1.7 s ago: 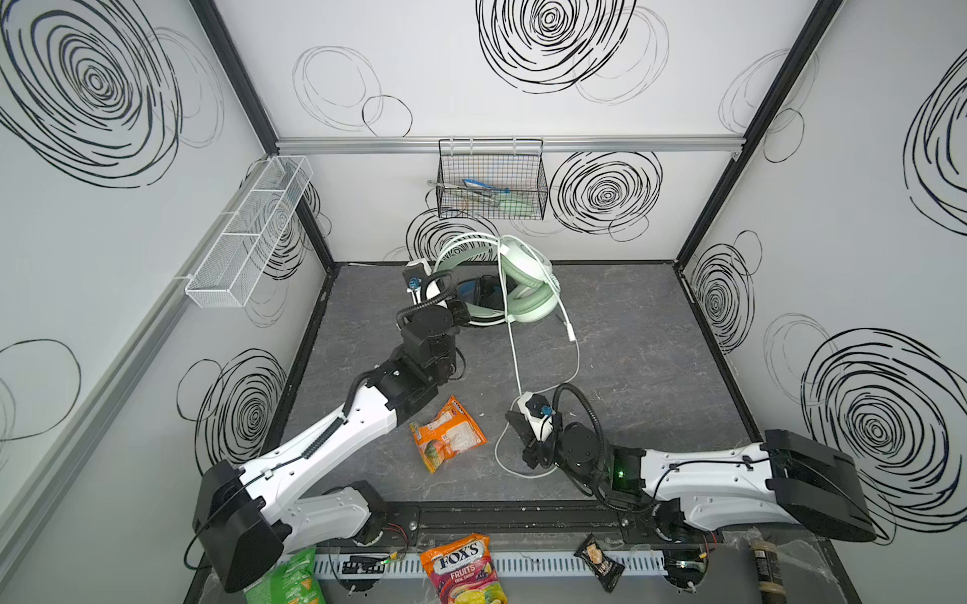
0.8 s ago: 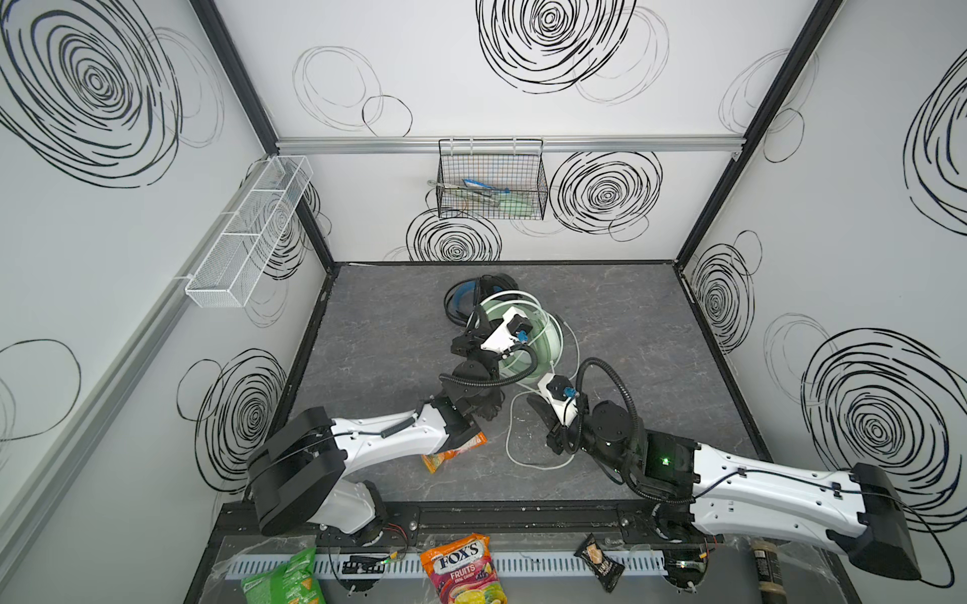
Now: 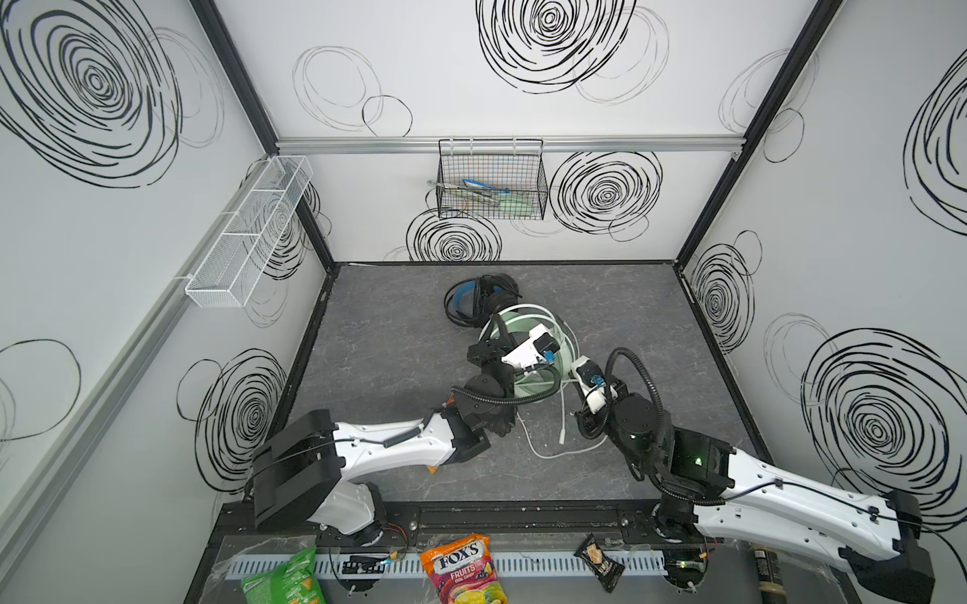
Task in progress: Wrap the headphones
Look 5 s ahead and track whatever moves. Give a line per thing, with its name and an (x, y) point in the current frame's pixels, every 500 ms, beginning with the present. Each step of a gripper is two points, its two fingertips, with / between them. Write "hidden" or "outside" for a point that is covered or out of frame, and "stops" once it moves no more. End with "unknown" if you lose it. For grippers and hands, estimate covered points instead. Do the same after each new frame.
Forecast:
mint green headphones with cable: (532, 356) (537, 383) (534, 399) (529, 415) (514, 442) (514, 451) (533, 424) (550, 378) (564, 341) (567, 329) (554, 313)
robot's left gripper: (496, 315)/(498, 317) (501, 328)/(502, 330) (494, 339)/(497, 341) (495, 349)/(497, 351) (490, 365)/(491, 368) (482, 365)/(484, 368) (482, 338)/(485, 341) (482, 310)/(485, 312) (485, 302)/(488, 303) (490, 303)/(493, 303) (481, 295)/(484, 294)
robot's right gripper: (571, 373)/(572, 372) (576, 369)/(577, 368) (572, 369)/(573, 368) (566, 378)/(568, 376) (569, 381)/(573, 376) (569, 374)/(576, 368) (557, 372)/(560, 368) (553, 381)/(554, 380) (547, 384)/(549, 383) (535, 388)/(536, 387) (521, 391)/(522, 390)

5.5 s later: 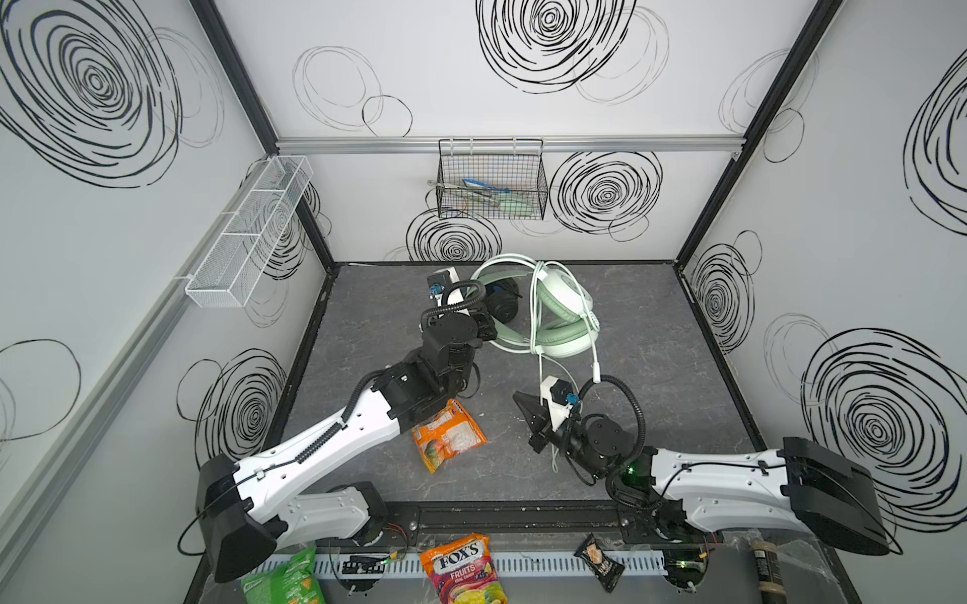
mint green headphones with cable: (542, 310) (538, 314) (543, 330) (539, 354) (545, 366) (550, 374) (548, 379) (539, 379) (518, 384) (526, 389) (518, 396)
robot's left gripper: (471, 291)/(474, 290) (471, 290)/(474, 290) (485, 297)/(487, 297) (498, 314)/(500, 316) (504, 323)/(506, 324) (521, 326)/(522, 328) (508, 327)/(510, 328) (498, 328)/(501, 329) (486, 334)/(488, 336) (495, 337)/(497, 339) (486, 342)/(488, 345)
robot's right gripper: (513, 398)/(514, 397) (504, 402)/(505, 401) (519, 398)/(520, 397) (528, 400)/(529, 398) (537, 412)/(538, 410) (526, 420)/(527, 418) (542, 411)/(543, 409) (541, 411)/(542, 409) (533, 410)/(534, 408) (555, 395)/(556, 394) (543, 401)/(544, 399)

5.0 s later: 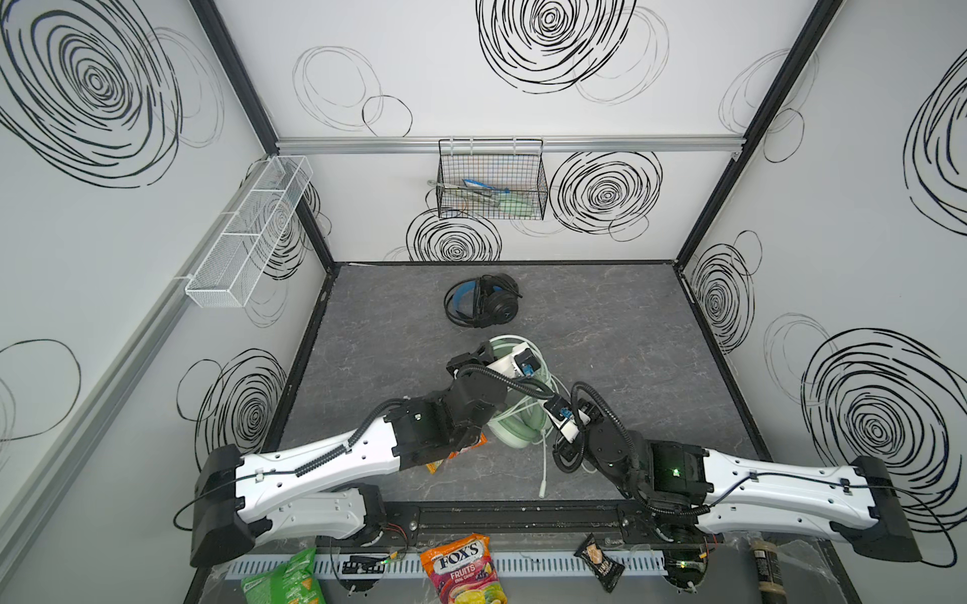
mint green headphones with cable: (518, 396) (521, 393) (509, 412) (509, 418) (502, 404) (494, 390) (489, 378) (488, 374) (489, 374) (493, 382) (503, 389)
robot's left gripper: (486, 342)/(488, 345) (489, 340)/(490, 342) (482, 350)/(483, 352) (479, 351)/(481, 353) (460, 342)/(462, 344) (446, 330)/(449, 332) (442, 326)/(445, 328) (441, 324)/(444, 325) (440, 323)/(443, 324) (447, 331)/(450, 333) (455, 338)/(457, 340)
robot's right gripper: (543, 401)/(544, 399) (550, 392)/(553, 389) (561, 385)/(569, 379) (587, 368)/(596, 364) (566, 395)/(588, 376) (553, 444)/(567, 413) (544, 470)/(558, 440) (547, 457)/(550, 451) (572, 397)/(573, 396) (551, 364)/(552, 362) (554, 351)/(555, 349)

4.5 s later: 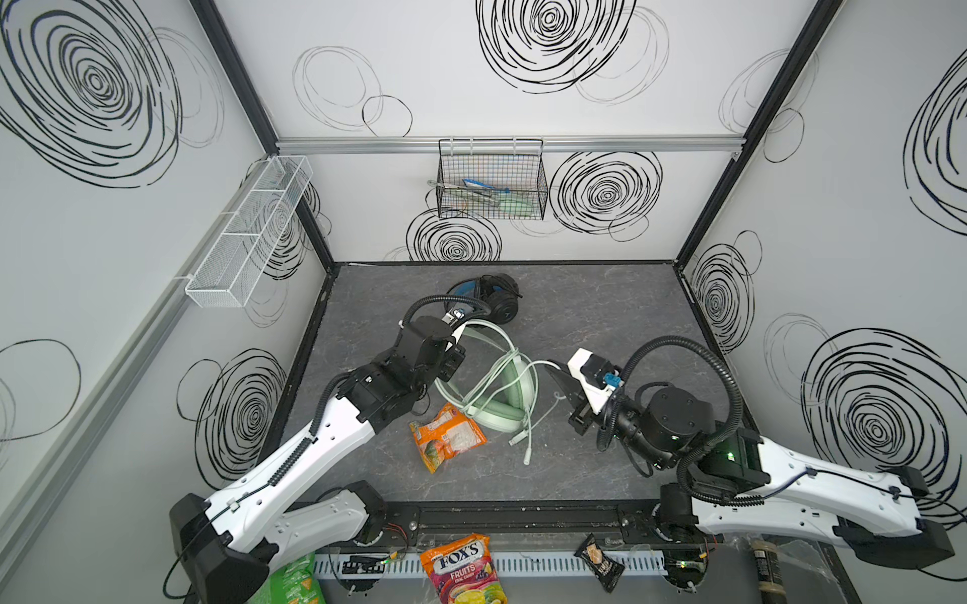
mint green headphones with cable: (493, 382) (504, 390) (515, 397) (523, 404) (524, 406) (526, 409) (525, 425) (527, 428) (550, 415) (567, 384) (558, 346)
robot's left gripper: (448, 332)/(450, 334) (457, 338)/(459, 340) (468, 342)/(470, 344) (476, 346)/(478, 348) (487, 353)/(490, 355) (477, 347)/(479, 349) (482, 355)/(484, 358) (486, 352)/(488, 355) (502, 337)/(504, 340) (508, 310)/(511, 312) (490, 286)/(492, 287)
robot's right gripper: (546, 365)/(547, 364) (556, 351)/(557, 349) (541, 360)/(542, 358) (547, 356)/(549, 354) (585, 342)/(587, 340) (596, 333)/(600, 331) (593, 332)/(602, 327) (587, 338)/(596, 333) (569, 350)/(575, 345) (561, 359)/(566, 354) (558, 376)/(561, 373)

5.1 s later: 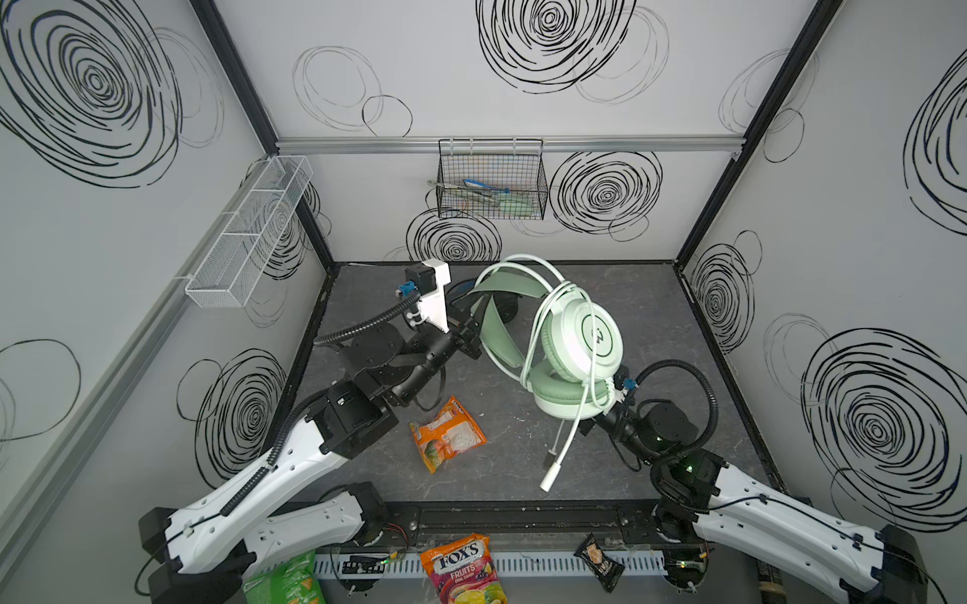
mint green headphones with cable: (556, 341) (558, 346) (554, 340) (554, 338) (545, 325) (529, 306) (517, 306) (509, 320) (524, 348) (537, 365) (538, 385)
robot's left gripper: (489, 285)/(492, 286) (490, 286)/(493, 287) (487, 283)/(489, 284) (486, 281)/(489, 282) (484, 280)/(487, 281) (461, 280)/(463, 280) (449, 290)/(452, 290) (443, 306)/(446, 306) (466, 322)/(469, 323) (485, 328)/(487, 329) (492, 344)/(494, 346)
robot's right gripper: (558, 376)/(561, 373) (550, 380)/(552, 378) (546, 386)/(548, 383) (544, 391)/(547, 389) (540, 393)/(541, 392) (532, 405)/(533, 404) (501, 426)/(502, 424) (483, 431)/(484, 429) (502, 420)/(503, 418) (526, 411)/(527, 410) (540, 414)/(541, 412)

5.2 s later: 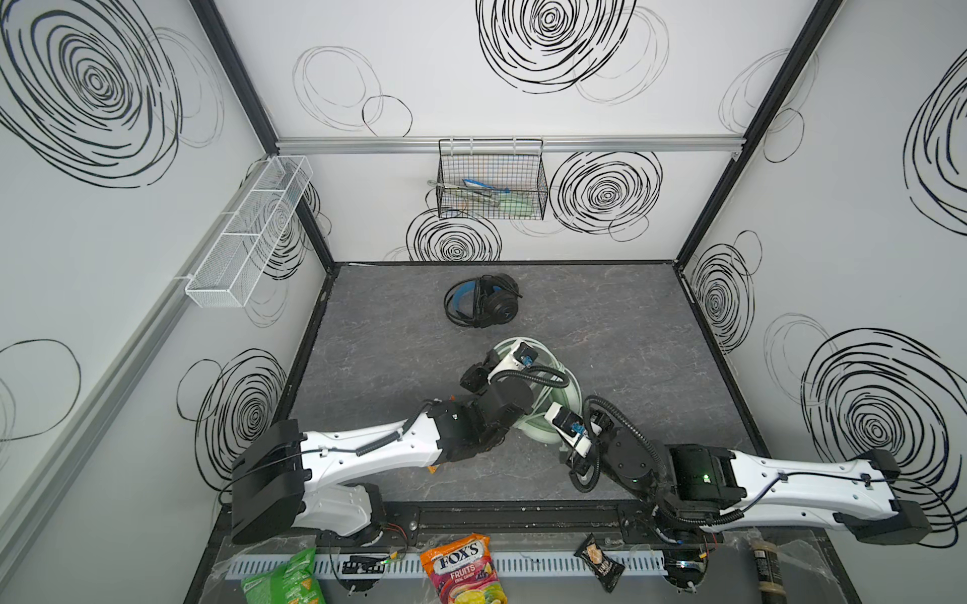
mint green headphones with cable: (536, 393) (548, 414) (547, 424) (554, 429) (560, 429) (561, 426) (554, 427) (550, 427) (558, 425) (551, 445) (536, 456)
robot's left gripper: (492, 351)/(494, 352) (506, 366)/(508, 368) (509, 374)/(511, 376) (513, 378)/(514, 380) (514, 382)/(515, 384) (512, 376)/(514, 378) (506, 381)/(508, 383) (501, 376)/(503, 378) (496, 367)/(499, 369) (506, 377)/(509, 379) (500, 389)/(502, 392)
robot's right gripper: (546, 415)/(547, 413) (542, 423)/(543, 422) (533, 435)/(534, 433) (538, 442)/(539, 440) (536, 439)/(537, 438) (553, 425)/(554, 424) (551, 417)/(551, 416) (554, 401)/(555, 400) (572, 400)/(573, 398) (581, 407)/(584, 402) (599, 392)/(603, 387)

